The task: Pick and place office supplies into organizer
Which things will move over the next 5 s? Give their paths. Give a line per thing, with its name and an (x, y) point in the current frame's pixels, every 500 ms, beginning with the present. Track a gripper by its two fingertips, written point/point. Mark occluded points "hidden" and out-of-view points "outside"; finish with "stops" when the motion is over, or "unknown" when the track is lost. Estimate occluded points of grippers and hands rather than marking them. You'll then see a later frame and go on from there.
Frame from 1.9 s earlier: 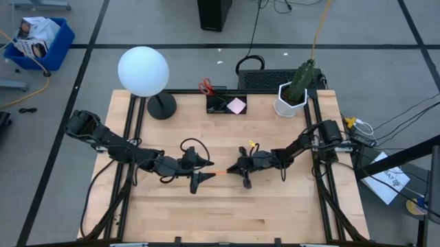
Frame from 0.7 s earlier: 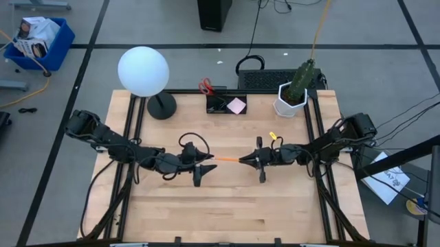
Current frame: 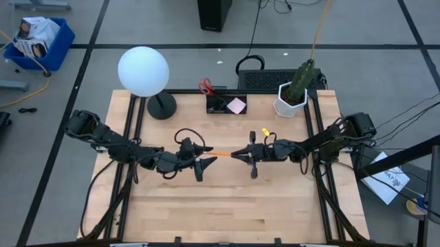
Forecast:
orange pen: (220, 154) (220, 150) (221, 142) (217, 122) (211, 93) (212, 85) (216, 88) (217, 90) stops
robot's left gripper: (213, 148)/(217, 157) (215, 145)/(218, 150) (216, 143)/(216, 144) (212, 124)/(212, 125) (207, 93)/(208, 93) (208, 77)/(208, 77) (215, 83)/(216, 83) (214, 81)/(217, 82) (224, 111)/(225, 114) (209, 161)/(209, 165) (190, 158)/(190, 162)
robot's right gripper: (231, 155)/(231, 155) (231, 153)/(231, 153) (231, 153)/(231, 150) (235, 167)/(235, 161) (240, 173)/(239, 167) (240, 172)/(240, 167) (240, 172)/(240, 167) (240, 172)/(240, 167) (240, 174)/(240, 169) (240, 173)/(240, 168) (251, 164)/(250, 159)

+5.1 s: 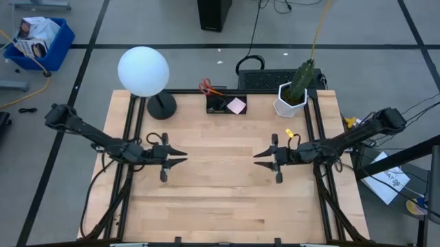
robot's left gripper: (188, 155)/(188, 160) (176, 149)/(176, 153) (173, 146)/(172, 150) (171, 144)/(171, 148) stops
robot's right gripper: (253, 162)/(253, 157) (266, 154)/(266, 149) (275, 156)/(274, 151) (275, 159)/(274, 154) (277, 160)/(276, 155) (280, 150)/(279, 145) (281, 154)/(280, 149) (277, 157)/(276, 152) stops

